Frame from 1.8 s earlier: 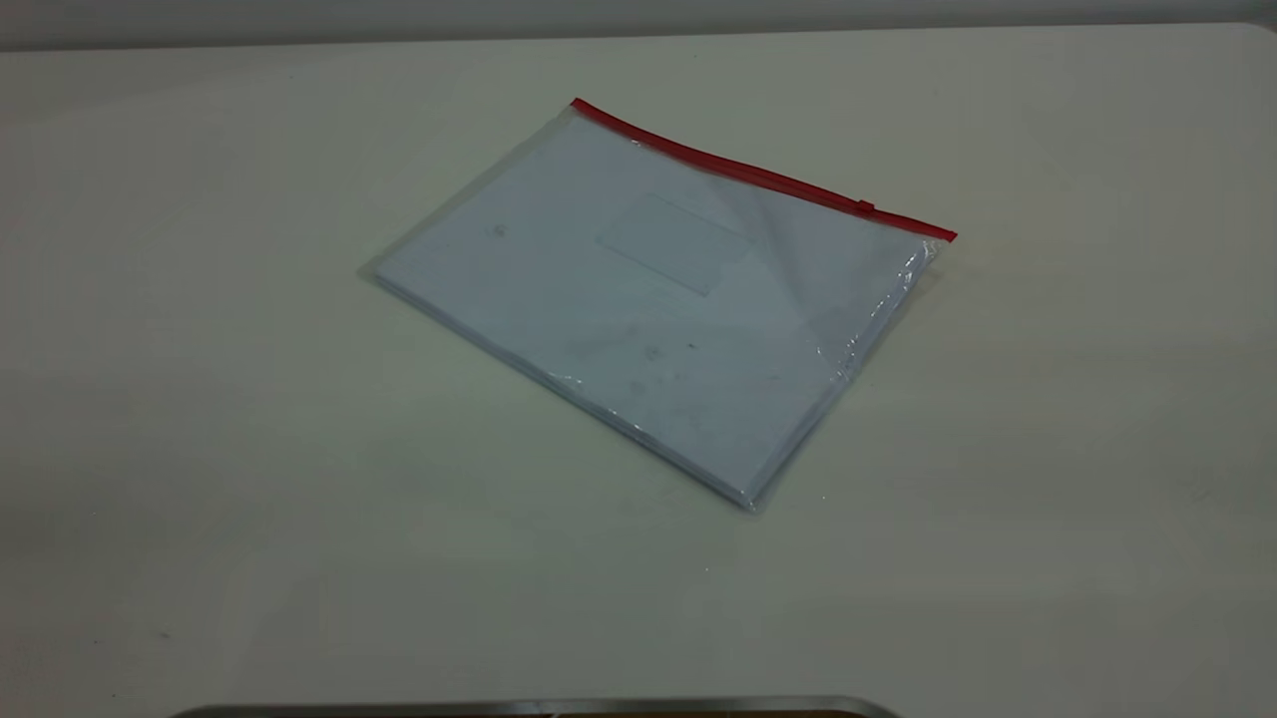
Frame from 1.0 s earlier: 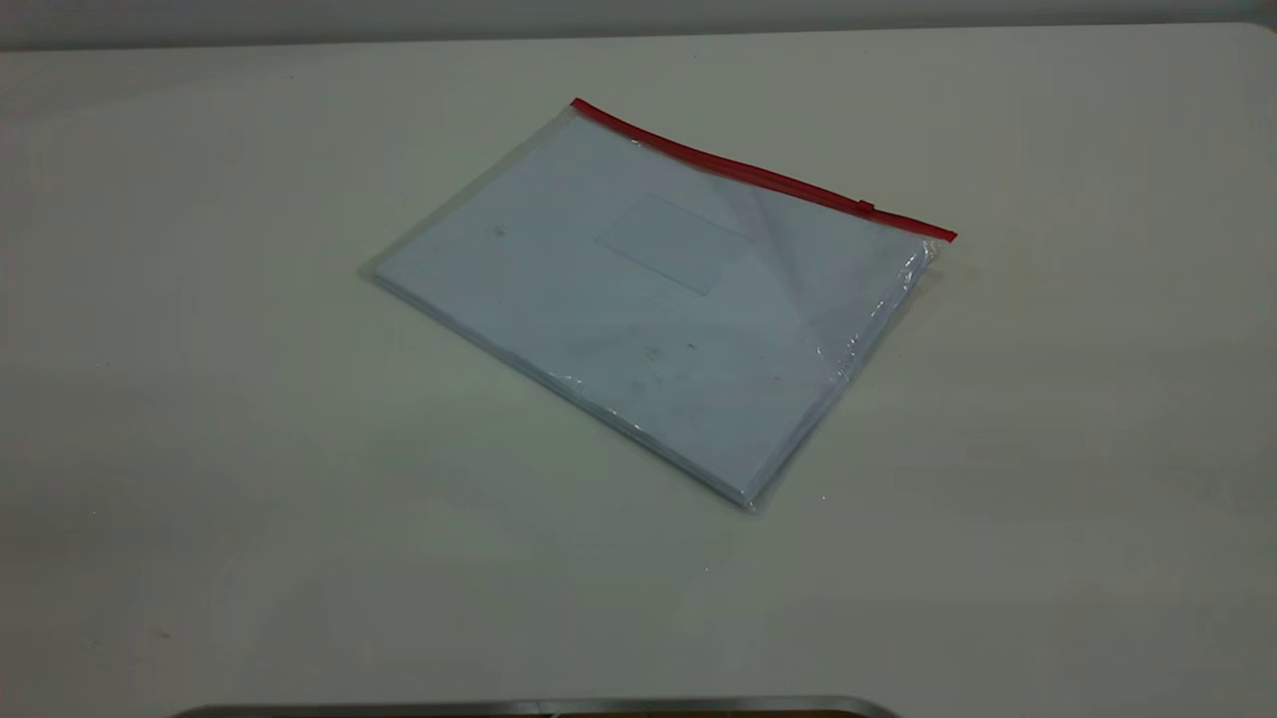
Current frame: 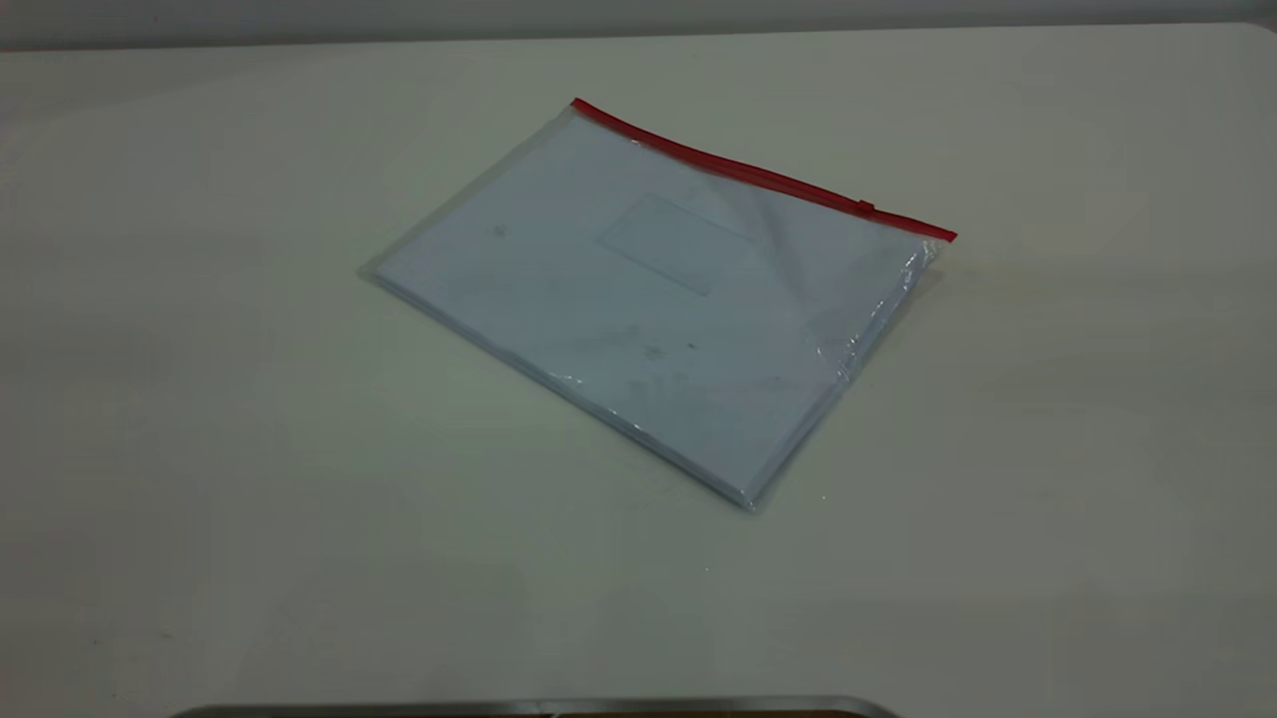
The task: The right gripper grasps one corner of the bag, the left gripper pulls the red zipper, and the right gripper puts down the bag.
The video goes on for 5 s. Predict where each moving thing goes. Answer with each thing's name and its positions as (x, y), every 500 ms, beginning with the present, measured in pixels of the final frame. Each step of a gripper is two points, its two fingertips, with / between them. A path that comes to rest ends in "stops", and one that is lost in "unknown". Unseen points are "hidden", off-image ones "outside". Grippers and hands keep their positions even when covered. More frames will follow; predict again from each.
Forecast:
clear plastic document bag with red zipper: (663, 291) (663, 291) (663, 291) (663, 291) (663, 291) (662, 291) (658, 287) (653, 285) (631, 283) (557, 303) (475, 324)
robot's left gripper: outside outside outside outside/(211, 10) outside/(223, 8) outside/(235, 2) outside outside (182, 3)/(263, 15) (407, 16)/(455, 45) (566, 96)/(579, 150)
robot's right gripper: outside outside (1267, 142)/outside (1048, 211)/(1121, 226) (952, 271)/(1008, 283) (899, 276)/(944, 285) (884, 233)/(919, 243) (878, 258)/(905, 268) (853, 209)/(855, 210) (741, 211)/(741, 210) (662, 192)/(663, 191)

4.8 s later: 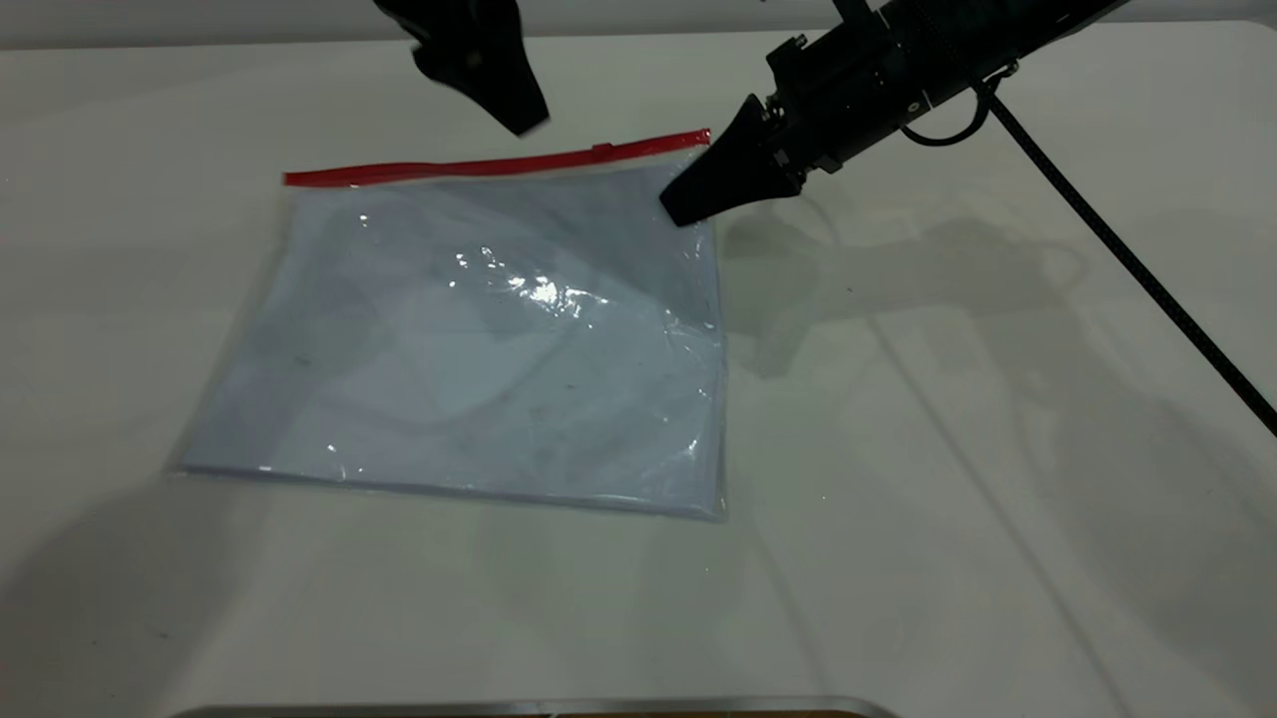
clear plastic document bag with red zipper: (483, 329) (465, 317) (464, 316) (463, 315) (545, 300) (646, 282) (682, 304) (696, 317) stops
robot's left gripper: (512, 74)/(535, 121) (599, 95)/(608, 152) (602, 123)/(609, 163) (605, 138)/(607, 146) (599, 129)/(600, 134) (473, 146)/(474, 150) (404, 150)/(408, 157) outside outside outside outside
robot's right gripper: (674, 207)/(674, 206) (661, 189)/(661, 187) (660, 188)/(661, 187) (659, 183)/(660, 182) (720, 153)/(720, 152) (848, 116)/(850, 116) (873, 124)/(882, 122) outside outside outside outside

